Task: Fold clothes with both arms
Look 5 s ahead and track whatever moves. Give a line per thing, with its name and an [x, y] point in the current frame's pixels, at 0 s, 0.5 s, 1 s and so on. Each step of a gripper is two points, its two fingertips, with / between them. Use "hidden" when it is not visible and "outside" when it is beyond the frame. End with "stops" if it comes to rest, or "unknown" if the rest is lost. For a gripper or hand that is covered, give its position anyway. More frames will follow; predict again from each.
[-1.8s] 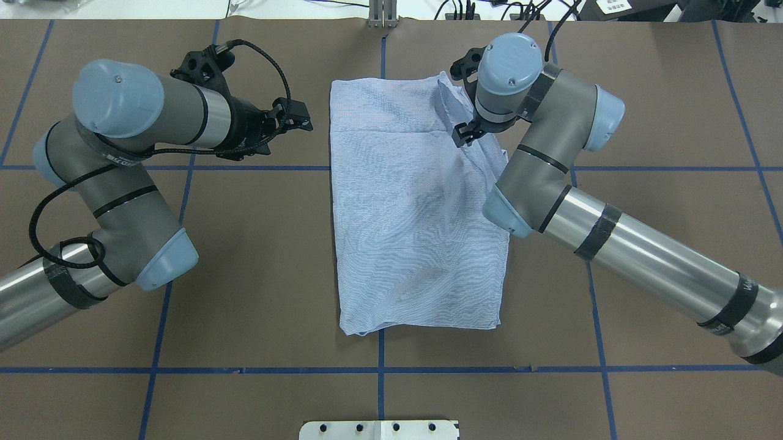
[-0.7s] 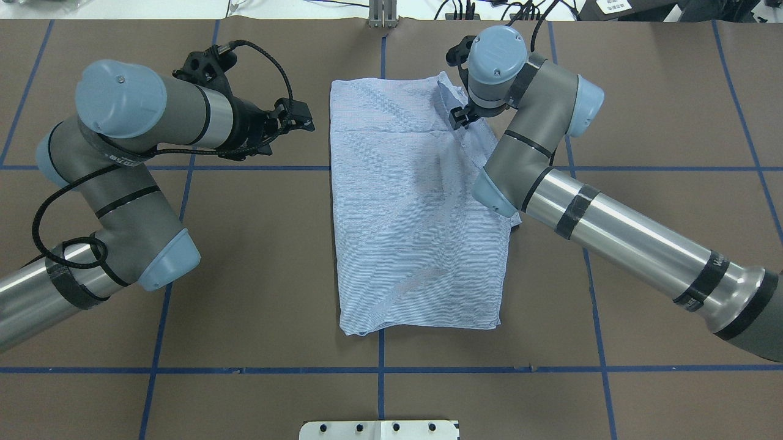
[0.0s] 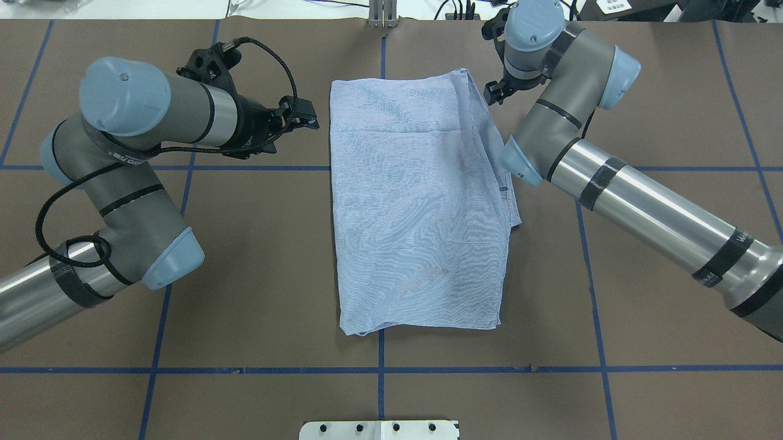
robot's right gripper: [504, 98]/[542, 79] [488, 93]/[527, 75] [458, 109]/[497, 94] [465, 126]/[503, 111] [486, 123]/[524, 107] [503, 119]/[541, 102] [504, 115]/[543, 102] [480, 150]/[520, 139] [490, 170]/[529, 160] [500, 177]/[539, 167] [504, 180]/[544, 171]

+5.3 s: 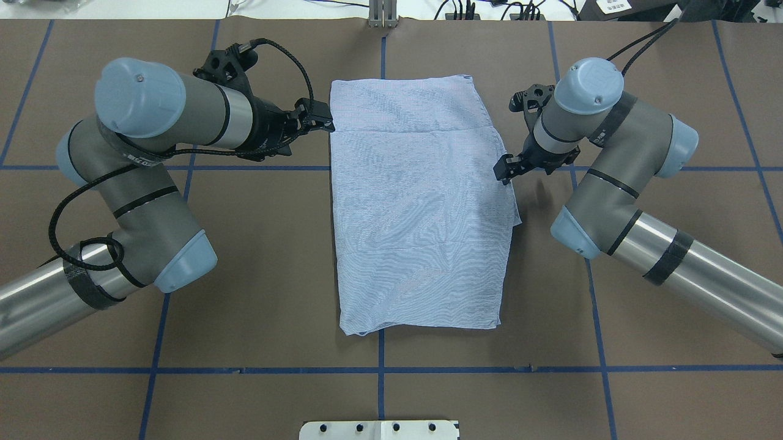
robot's left gripper: [291, 149]/[330, 127] [292, 151]/[332, 130] [316, 209]/[356, 189] [329, 273]/[371, 252] [330, 313]/[373, 295] [334, 323]/[373, 308] [333, 320]/[366, 307] [335, 317]/[362, 306] [338, 319]/[365, 309] [338, 320]/[366, 309] [346, 317]/[359, 312]
robot's right gripper: [505, 181]/[544, 172] [506, 183]/[546, 174] [505, 195]/[550, 187] [491, 218]/[539, 217] [482, 235]/[530, 236] stops

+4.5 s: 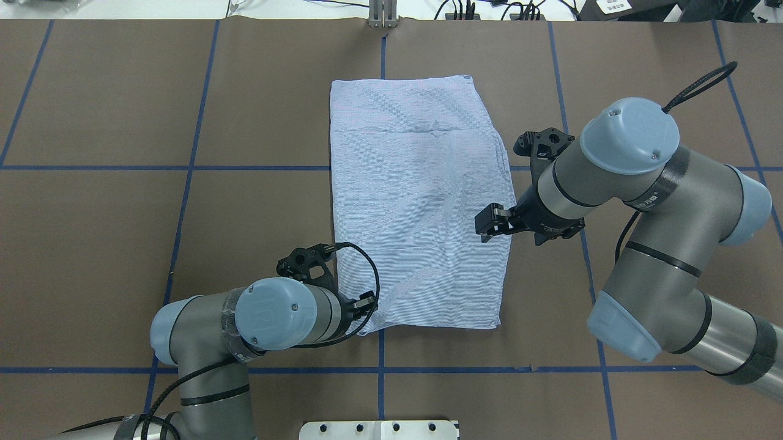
robot's left gripper: [338, 320]/[366, 309] [347, 317]/[358, 313] [351, 313]/[351, 312] stops
robot's right gripper: [484, 238]/[533, 240] [484, 238]/[533, 240] [480, 241]/[529, 245] [452, 266]/[500, 277] [438, 290]/[484, 308] [448, 297]/[493, 317] [452, 304]/[496, 324] [454, 310]/[499, 330] stops

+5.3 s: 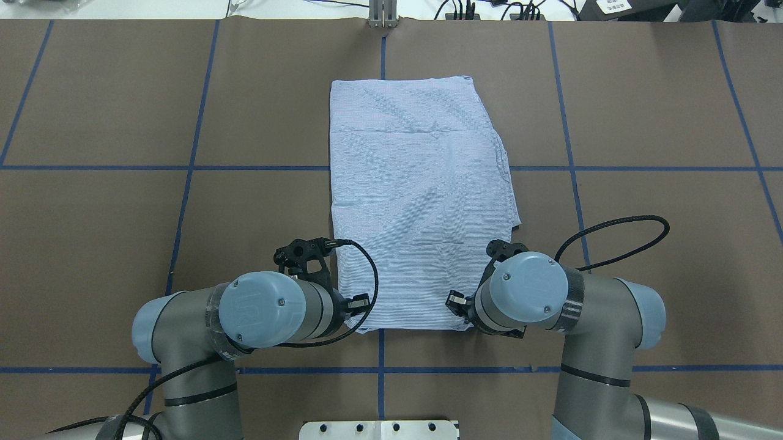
light blue striped shirt: [420, 204] [420, 205] [418, 208] [414, 221] [409, 244] [399, 280] [393, 285] [394, 258] [395, 254] stops
robot's left gripper: [347, 311]/[347, 311] [347, 311]/[347, 311] [349, 311]/[349, 311] [350, 317]/[350, 317] [341, 337]/[342, 337] [328, 377]/[329, 377] [323, 384]/[324, 384] [315, 330]/[316, 330] [309, 271]/[309, 271] [310, 241]/[311, 241] [310, 222]/[311, 222]
robot's right gripper: [463, 316]/[487, 326] [473, 318]/[475, 319] [469, 317]/[471, 317] [464, 329]/[466, 329] [464, 344]/[466, 345] [471, 363]/[473, 363] [477, 337]/[479, 338] [472, 274]/[474, 275] [458, 242]/[460, 243] [447, 219]/[448, 220] [444, 192]/[446, 193]

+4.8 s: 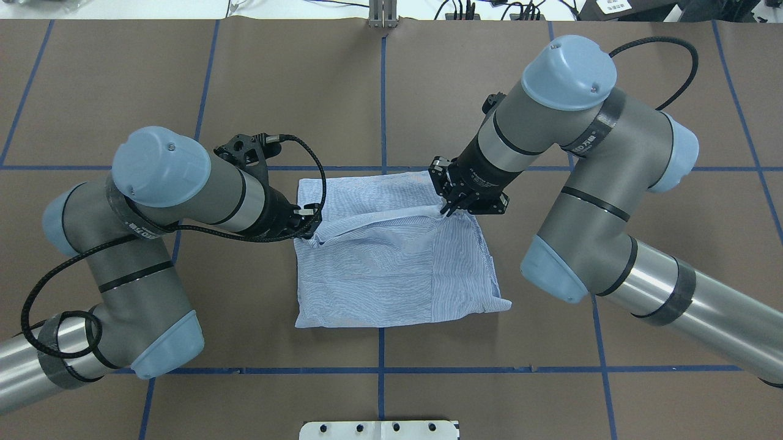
light blue striped shirt: [394, 252] [395, 244] [395, 239] [394, 236] [392, 232] stops
robot's left gripper: [309, 230]/[309, 229] [317, 215]/[317, 215] [316, 210]/[317, 210] [315, 202]/[316, 202] [305, 193]/[322, 188] [264, 160]/[305, 146] [220, 133]/[261, 120] [203, 126]/[244, 115] [199, 129]/[240, 117] [195, 128]/[237, 116] [170, 116]/[212, 108]
robot's right gripper: [445, 203]/[446, 203] [438, 186]/[439, 187] [430, 177]/[431, 177] [423, 170]/[424, 171] [411, 159]/[428, 167] [392, 146]/[433, 166] [358, 201]/[402, 211] [348, 211]/[391, 211] [336, 183]/[378, 178] [329, 147]/[370, 143] [350, 96]/[396, 94]

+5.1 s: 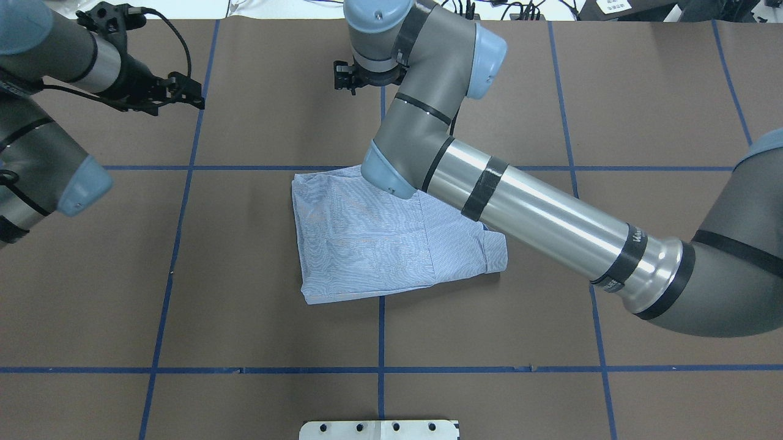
robot's left gripper: [160, 112]/[202, 106] [26, 86]/[72, 95] outside outside outside outside outside outside stops
robot's right gripper: [355, 92]/[401, 89] [398, 60]/[448, 56] [597, 50]/[651, 39] [752, 100]/outside outside outside outside outside outside outside outside

